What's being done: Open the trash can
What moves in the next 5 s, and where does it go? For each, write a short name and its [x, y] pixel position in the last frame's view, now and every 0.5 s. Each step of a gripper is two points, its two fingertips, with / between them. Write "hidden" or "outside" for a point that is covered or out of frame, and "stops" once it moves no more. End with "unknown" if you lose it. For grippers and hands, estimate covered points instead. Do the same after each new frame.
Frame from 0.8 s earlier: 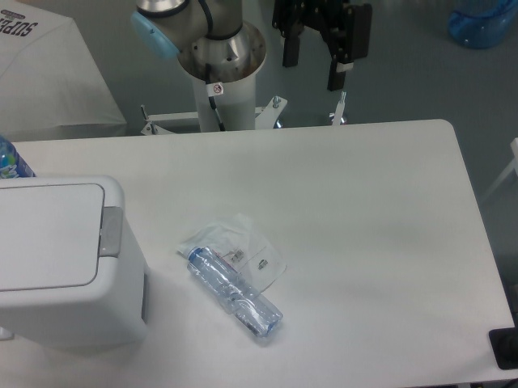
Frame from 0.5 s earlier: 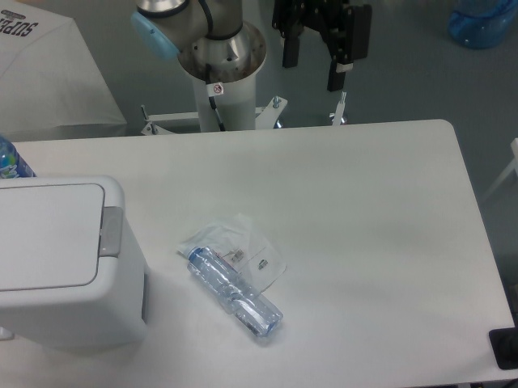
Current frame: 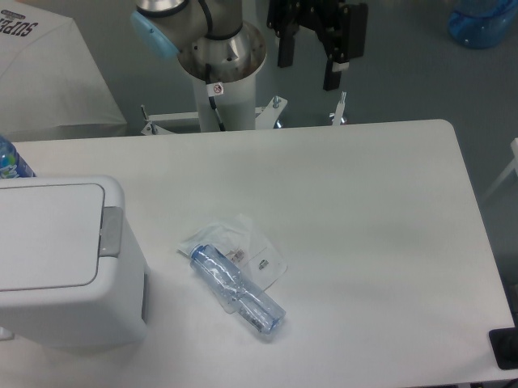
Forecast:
gripper: [327, 89]/[284, 66] [296, 93]/[236, 74] [251, 121]/[185, 101] [228, 147]/[166, 123] [268, 147]/[204, 135] [298, 139]/[237, 122] [291, 173]/[225, 167] [250, 229]/[184, 233] [210, 246]/[143, 247] [201, 249]/[132, 249] [196, 251]/[129, 252]

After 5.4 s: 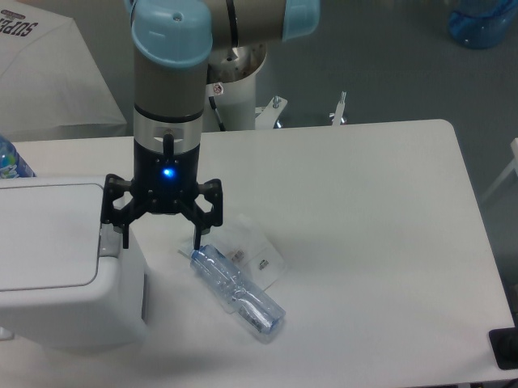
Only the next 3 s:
gripper: [193, 246]/[128, 245] [186, 246]/[121, 245] [181, 246]/[117, 245] [178, 246]/[115, 245] [179, 246]/[114, 244] [220, 221]/[153, 209] unknown

